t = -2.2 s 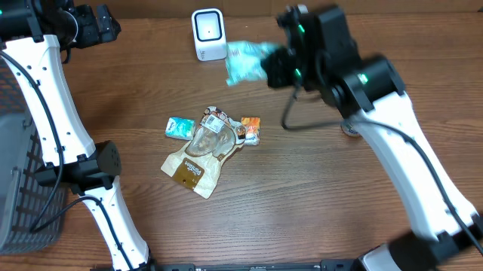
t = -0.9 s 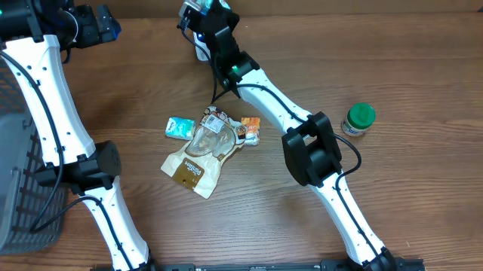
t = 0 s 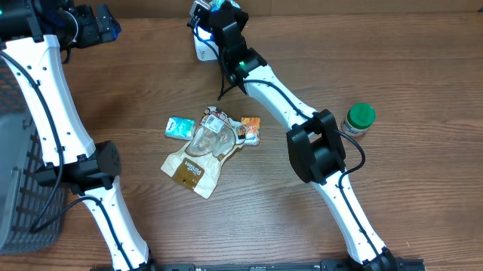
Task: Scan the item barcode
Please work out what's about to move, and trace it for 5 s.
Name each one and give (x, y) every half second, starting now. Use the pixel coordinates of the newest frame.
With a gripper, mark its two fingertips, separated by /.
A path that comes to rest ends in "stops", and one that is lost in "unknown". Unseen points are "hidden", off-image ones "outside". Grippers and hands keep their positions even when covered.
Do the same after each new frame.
mint-green crinkled packet: (223, 5) (251, 10) (280, 15) (328, 71) (344, 109) (360, 106) (361, 104) stops
jar with green lid: (358, 120) (358, 120) (358, 120) (358, 120) (366, 122) (378, 125) (381, 125) stops
robot's right gripper: (227, 4)/(227, 4) (224, 5)/(224, 5) (293, 5)/(294, 5) (352, 78)/(352, 78) (361, 114)/(361, 114) (378, 107)/(379, 107) (365, 92)/(386, 101) (315, 73)/(347, 89) (279, 112)/(298, 117) (252, 134)/(259, 136) (253, 139)/(261, 141)

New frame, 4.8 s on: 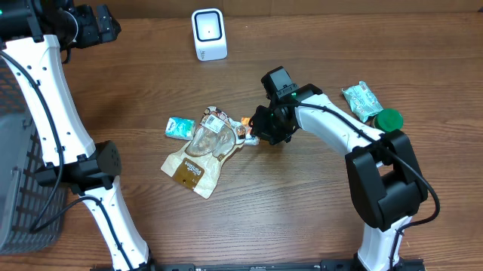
small orange tissue pack: (251, 130) (249, 130) (266, 136) (275, 132) (276, 134) (275, 131) (280, 121) (282, 117) (281, 117) (277, 117) (270, 120)
robot's right gripper: (254, 136)/(261, 138) (254, 138)/(259, 140) (283, 138)/(283, 138) (282, 133)/(286, 132) (270, 143)/(270, 143) (279, 148)/(279, 148) (302, 107)/(302, 107) (278, 103)/(279, 103) (305, 105)/(305, 105) (287, 110)/(287, 110) (286, 109)/(298, 112)

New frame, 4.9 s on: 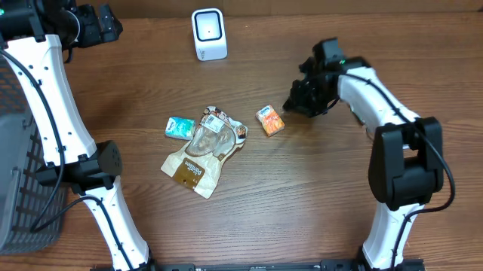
small orange tissue pack: (270, 120) (270, 120) (270, 120) (269, 120) (258, 103) (250, 79) (247, 64) (245, 68) (263, 67) hidden (216, 6)
robot's right gripper: (286, 109)/(290, 110) (278, 118)/(295, 121) (274, 122)/(288, 123) (278, 128)/(279, 128) (266, 121)/(266, 121) (258, 79)/(258, 79) (257, 77)/(257, 77) (249, 94)/(249, 94) (276, 50)/(276, 50) outside (220, 19)/(220, 19)

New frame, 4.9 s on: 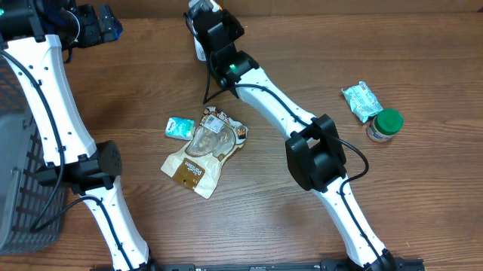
small orange tissue pack: (216, 6) hidden hidden (322, 60) (351, 99) (359, 98) (367, 97) stops
beige and brown snack pouch: (205, 152) (205, 152) (205, 152) (205, 152) (205, 152) (205, 152) (205, 152) (205, 152) (201, 149) (210, 144) (225, 141)
small teal tissue pack: (180, 128) (180, 128) (180, 128) (180, 128) (180, 128) (180, 128) (180, 128) (180, 128) (175, 124) (171, 120) (171, 120)
robot's right gripper: (220, 14)/(220, 14) (220, 22)/(220, 22) (237, 35)/(237, 35) (336, 76)/(336, 76) (365, 102)/(365, 102) (367, 101)/(379, 106) (284, 99)/(309, 102) (232, 154)/(255, 155) (207, 153)/(226, 159) (239, 136)/(249, 139) (232, 128)/(251, 130)

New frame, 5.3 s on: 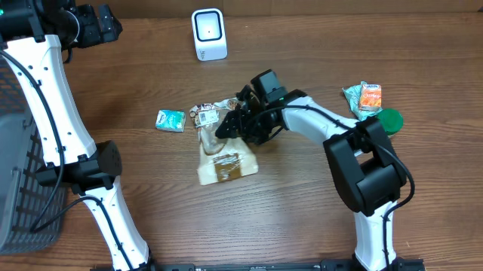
beige and brown snack pouch: (223, 142) (224, 127) (224, 112) (230, 96) (249, 67) (251, 22) (240, 19) (229, 17) hidden (355, 71) (373, 104)
robot's right gripper: (217, 138)/(235, 140) (214, 135)/(214, 135) (231, 123)/(231, 123) (237, 91)/(237, 91) (250, 63)/(250, 63) outside (224, 14)/(224, 14) (225, 15)/(225, 15) (247, 25)/(247, 25) (363, 57)/(363, 57) (385, 92)/(387, 94)

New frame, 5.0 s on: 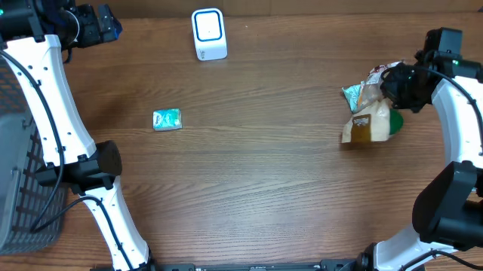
beige and brown snack pouch: (373, 104) (348, 111) (324, 119) (323, 119) (341, 118) stops
small teal tissue pack: (168, 120) (168, 120) (168, 120) (168, 120) (168, 120) (168, 120) (168, 120) (168, 120) (170, 122) (177, 131) (182, 137)
robot's left gripper: (72, 41)/(114, 28) (72, 41)/(114, 28) (72, 41)/(114, 28) (72, 41)/(114, 28) (72, 41)/(114, 28) (72, 41)/(114, 28) (97, 36)/(123, 25) (144, 90)/(144, 90) (154, 113)/(155, 113) (208, 131)/(208, 131) (153, 127)/(153, 127)
robot's right gripper: (385, 92)/(387, 94) (383, 97)/(389, 101) (325, 80)/(337, 84) (291, 118)/(303, 119) (315, 115)/(326, 116) (297, 95)/(313, 99) (294, 93)/(313, 98) (291, 92)/(312, 97) stops

